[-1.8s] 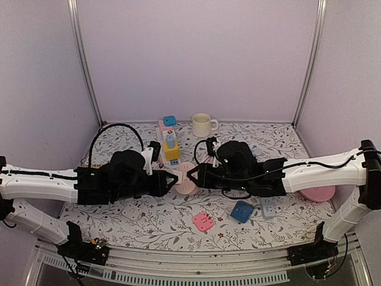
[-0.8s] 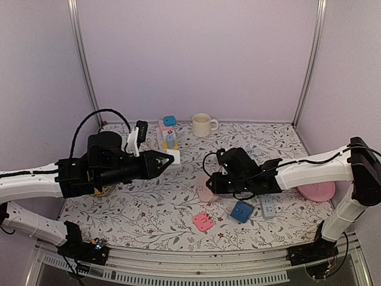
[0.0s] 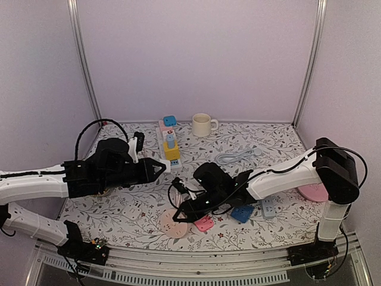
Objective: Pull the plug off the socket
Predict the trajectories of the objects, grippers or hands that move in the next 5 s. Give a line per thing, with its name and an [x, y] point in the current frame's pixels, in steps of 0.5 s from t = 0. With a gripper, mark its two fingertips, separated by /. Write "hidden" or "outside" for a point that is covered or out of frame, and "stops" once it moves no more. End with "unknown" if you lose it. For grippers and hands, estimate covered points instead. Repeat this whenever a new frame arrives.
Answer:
round pink socket: [174, 223] [174, 222] [175, 222] [175, 222] [175, 222] [175, 222] [175, 222] [175, 222] [175, 222] [175, 230] [176, 240]
small white charger plug: [164, 166] [167, 175] hidden hidden [154, 204] stops
white power strip with coloured sockets: [169, 152] [169, 152] [169, 152] [169, 152] [169, 152] [169, 152] [169, 152] [170, 152] [173, 157] [183, 168] [187, 175]
yellow cube socket: [171, 151] [171, 151] [171, 151] [171, 151] [171, 151] [171, 151] [171, 151] [171, 151] [173, 157] [182, 170] [185, 177]
bright blue square plug: [170, 121] [170, 121] [170, 121] [170, 121] [170, 121] [170, 121] hidden hidden [178, 126] [192, 135] [198, 141]
coiled pale pink cord: [180, 197] [180, 198] [180, 197] [181, 198] [181, 198] [181, 198] [181, 198] [181, 198] [181, 198] [183, 205] [186, 214]
robot's left gripper: [159, 168]/[164, 167] [162, 176]/[167, 175] [154, 192]/[159, 191] [152, 198]/[161, 196] [138, 195]/[159, 190] [147, 164]/[171, 160] [157, 144]/[180, 143] [163, 148]/[178, 148] [164, 153]/[178, 152] [179, 170]/[194, 172] [179, 171]/[194, 174]
robot's right gripper: [175, 219]/[179, 217] [174, 221]/[187, 214] [179, 213]/[198, 204] [185, 204]/[205, 194] [192, 189]/[215, 180] [207, 179]/[231, 173] [213, 180]/[236, 175] [211, 179]/[234, 174] [209, 184]/[232, 178] [209, 184]/[231, 179] [214, 170]/[235, 170]

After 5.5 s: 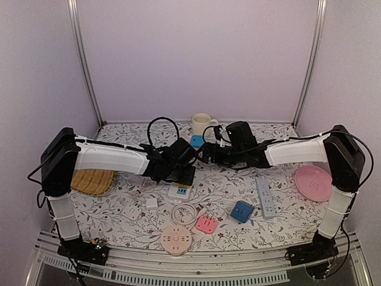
yellow cube socket: [184, 178] [183, 178] [182, 176] [180, 172] [179, 171] [180, 172] [181, 171] [182, 170] [186, 155] [184, 153] [192, 158]
small light blue plug: hidden hidden hidden hidden hidden hidden hidden hidden [182, 139] hidden [178, 152]
robot's left gripper: [178, 174]/[192, 177] [177, 174]/[192, 177] [176, 170]/[191, 175] [175, 166]/[190, 170] [174, 165]/[189, 170] [174, 167]/[188, 171] [175, 167]/[189, 172] [176, 166]/[190, 170] [176, 154]/[190, 156] [178, 153]/[186, 148] [190, 160]/[193, 151]
robot's right gripper: [194, 155]/[211, 160] [190, 161]/[206, 165] [190, 160]/[205, 165] [188, 157]/[204, 162] [188, 157]/[203, 162] [188, 158]/[203, 164] [189, 159]/[204, 164] [189, 160]/[204, 165] [197, 160]/[212, 166] [210, 153]/[222, 156] [205, 165]/[216, 153]

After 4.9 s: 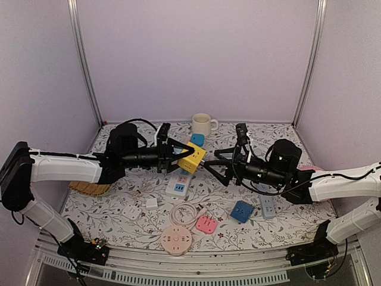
yellow cube socket: [191, 157] [197, 164] [201, 164] [205, 163] [207, 165] [207, 167] [204, 169] [207, 169] [214, 172] [218, 183] [219, 188]
small light blue plug: [177, 151] [183, 157] [187, 157] [190, 155] [192, 157] [192, 160] [189, 163] [177, 155] [160, 155] hidden hidden
robot's left gripper: [189, 159]/[193, 150] [196, 167]/[199, 157] [202, 167]/[205, 158] [201, 169]/[206, 157] [190, 162]/[195, 153] [189, 164]/[193, 157] [189, 164]/[191, 159] [174, 158]/[175, 153] [159, 154]/[162, 151] [136, 168]/[141, 165] [125, 186]/[130, 184]
robot's right gripper: [205, 164]/[215, 153] [198, 178]/[212, 158] [198, 175]/[210, 160] [202, 173]/[212, 161] [204, 175]/[214, 164] [203, 178]/[213, 165] [202, 179]/[212, 166] [204, 180]/[214, 167] [210, 181]/[222, 170] [214, 190]/[227, 183] [216, 194]/[229, 189]

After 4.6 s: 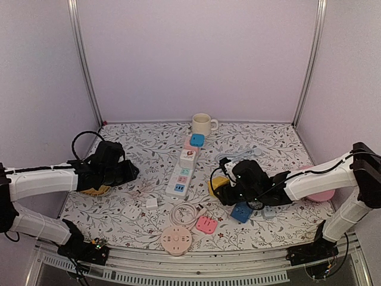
round pink socket: [176, 240] [176, 240] [176, 240] [176, 240] [176, 240] [176, 240] [176, 240] [177, 241] [179, 244] [181, 247] [182, 248]
small white charger plug: [152, 204] [152, 204] [152, 204] [152, 204] [152, 204] [152, 204] [152, 204] [151, 204] [149, 207] [146, 210] [145, 210]
white power strip with coloured sockets: [184, 174] [184, 174] [184, 174] [184, 174] [184, 174] [184, 174] [184, 174] [183, 175] [184, 184] [186, 193] [186, 194]
yellow cube socket: [219, 187] [219, 189] [218, 190] [225, 198] stops
white cube adapter with red print: [188, 159] [188, 159] [188, 159] [188, 159] [188, 159] [188, 159] hidden hidden hidden [194, 181] [194, 180]
bright blue square plug: [197, 140] [197, 140] [197, 140] [197, 140] [197, 140] [197, 140] [197, 140] [198, 142] [203, 152] [208, 163] [209, 164]
pink cube socket: [192, 146] [192, 146] [192, 146] [192, 146] [192, 146] [192, 146] [192, 146] [192, 148] [197, 158] [202, 169] [203, 170]
flat pink adapter: [207, 225] [207, 225] [207, 225] [207, 225] [207, 225] [207, 225] [207, 225] [207, 225] [210, 229] [214, 233] [214, 234]
coiled pale pink cord: [186, 214] [186, 214] [186, 214] [186, 214] [186, 214] [186, 214] [186, 214] [186, 215] [190, 219] [193, 222] [193, 223]
robot's left gripper: [132, 173]/[137, 171] [122, 191]/[128, 189] [115, 200]/[129, 192] [116, 176]/[135, 166] [140, 161]/[161, 157] [163, 158]/[183, 157] [177, 159]/[198, 162] [180, 159]/[193, 163] [178, 171]/[190, 176] [187, 182]/[199, 188] [186, 181]/[199, 188]
robot's right gripper: [215, 192]/[228, 185] [216, 194]/[229, 189] [214, 192]/[228, 186] [211, 181]/[232, 174] [210, 152]/[227, 154] [202, 143]/[214, 150] [217, 153]/[229, 161] [221, 156]/[233, 164] [218, 157]/[229, 165] [212, 163]/[223, 170] [209, 164]/[218, 170]

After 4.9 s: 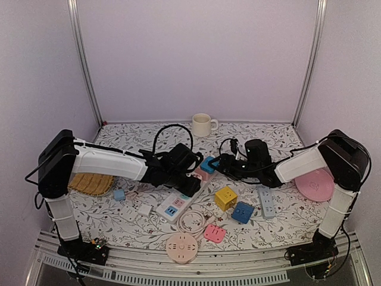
white cube adapter with red print: [194, 181] [195, 178] [196, 166] hidden [165, 165] [163, 172] [156, 175] [153, 175] hidden hidden hidden
robot's left gripper: [187, 181]/[199, 188] [188, 176]/[200, 184] [189, 164]/[202, 172] [166, 168]/[179, 171] [161, 165]/[172, 163] [159, 173]/[171, 171] [149, 172]/[166, 169] [153, 168]/[172, 168] [172, 183]/[192, 188] [176, 188]/[195, 195] [177, 188]/[195, 195]

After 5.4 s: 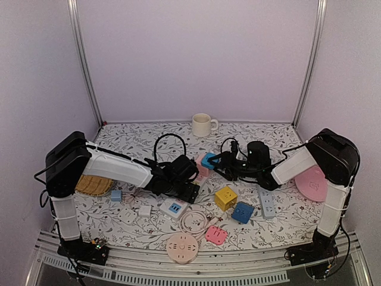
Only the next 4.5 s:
bright blue square plug: [210, 161] [210, 161] [209, 159] [208, 153] [210, 149] [233, 152] [266, 159] [270, 166] stops
robot's right gripper: [209, 160]/[214, 168] [209, 158]/[213, 165] [209, 159]/[210, 162] [209, 153]/[209, 156] [213, 148]/[213, 151] [237, 152]/[239, 154] [272, 159]/[274, 161] [275, 165]/[278, 169] [274, 160]/[280, 168] [253, 155]/[265, 162]

